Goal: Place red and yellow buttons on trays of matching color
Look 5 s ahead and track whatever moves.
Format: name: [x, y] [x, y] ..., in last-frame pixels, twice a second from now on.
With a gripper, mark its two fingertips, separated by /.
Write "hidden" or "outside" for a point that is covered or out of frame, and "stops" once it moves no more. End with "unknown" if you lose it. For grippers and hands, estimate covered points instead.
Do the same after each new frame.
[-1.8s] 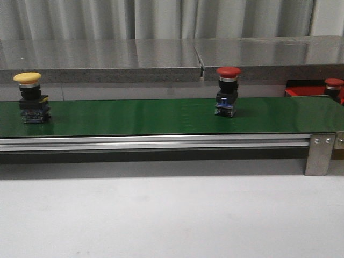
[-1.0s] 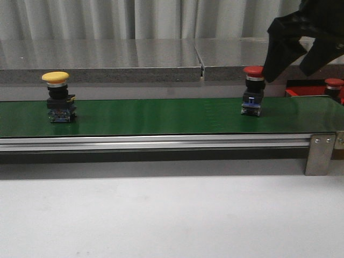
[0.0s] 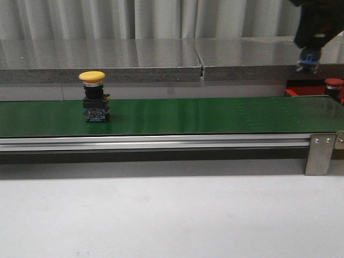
yellow push button: [95, 96] [113, 96] [132, 96] [150, 95] [168, 95] [185, 95] [203, 95] [220, 95] [239, 94] [259, 94] [274, 94]
robot's right gripper: [306, 41]/[322, 42] outside outside outside outside outside outside outside outside [274, 86]/[297, 83] [268, 83]/[282, 81]

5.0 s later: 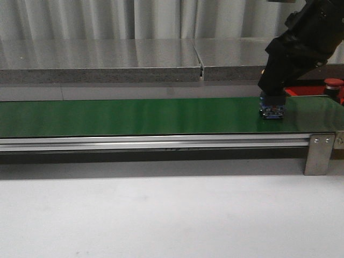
yellow push button: [274, 94] [303, 61] hidden hidden hidden hidden hidden hidden hidden hidden hidden
robot's right gripper: [268, 84]/[282, 81] [296, 48]/[311, 48] outside outside outside outside outside outside outside outside outside

